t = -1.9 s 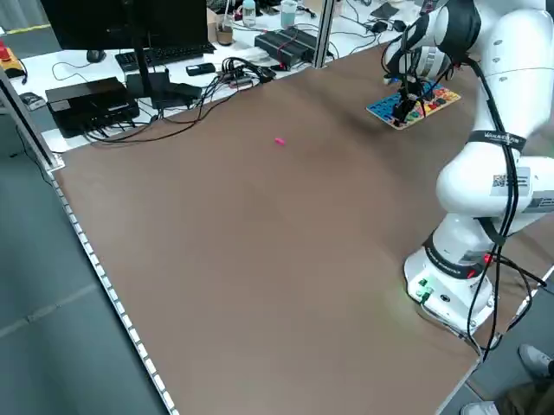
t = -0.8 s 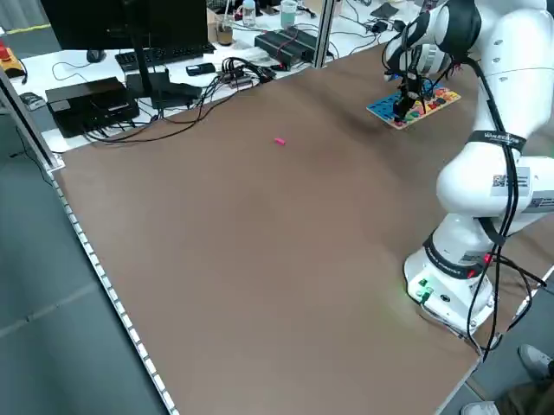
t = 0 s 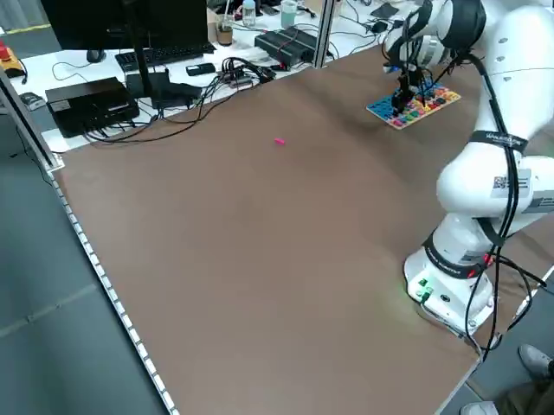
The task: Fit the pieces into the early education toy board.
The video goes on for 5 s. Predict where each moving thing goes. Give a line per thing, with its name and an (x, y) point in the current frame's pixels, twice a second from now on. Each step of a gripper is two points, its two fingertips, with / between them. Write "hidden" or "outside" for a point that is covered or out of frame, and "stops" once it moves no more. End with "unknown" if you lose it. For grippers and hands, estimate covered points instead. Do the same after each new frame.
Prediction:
black robot gripper: (394, 112)/(399, 115) (352, 108)/(358, 110) (322, 114)/(328, 116) (299, 127)/(306, 129) (281, 137)/(287, 140) (280, 140)/(286, 142) (278, 142)/(285, 145) stops

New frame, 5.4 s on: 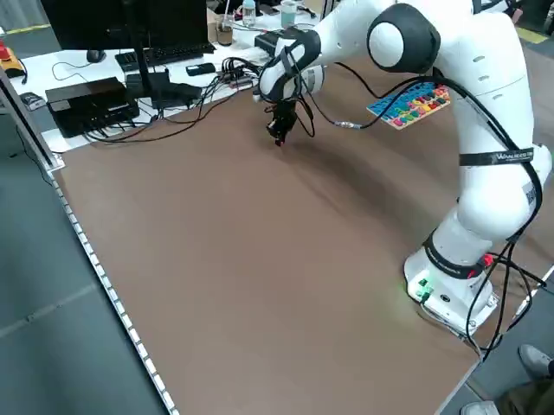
small pink toy piece: (280, 142) (300, 126) (321, 111) (342, 109) (363, 110) (384, 111) (388, 113) stops
black robot gripper: (277, 143)/(281, 144) (297, 127)/(302, 129) (318, 111)/(322, 113) (339, 109)/(343, 110) (360, 109)/(365, 111) (382, 110)/(386, 112) (385, 112)/(390, 114) stops

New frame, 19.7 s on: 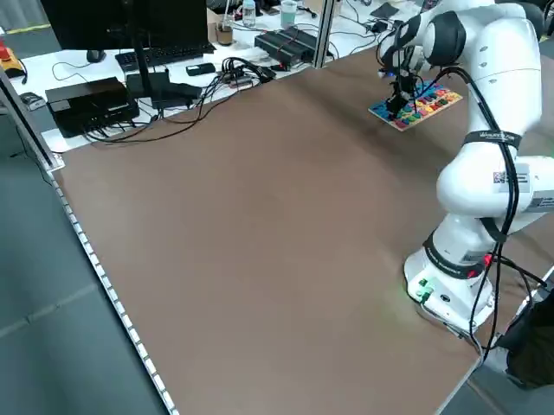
black robot gripper: (390, 117)/(394, 119) (392, 117)/(396, 120) (394, 117)/(398, 120) (395, 118)/(400, 120) (395, 118)/(401, 121) (396, 118)/(401, 121) (383, 94)/(390, 97) (368, 64)/(375, 66) (359, 46)/(366, 48) outside outside

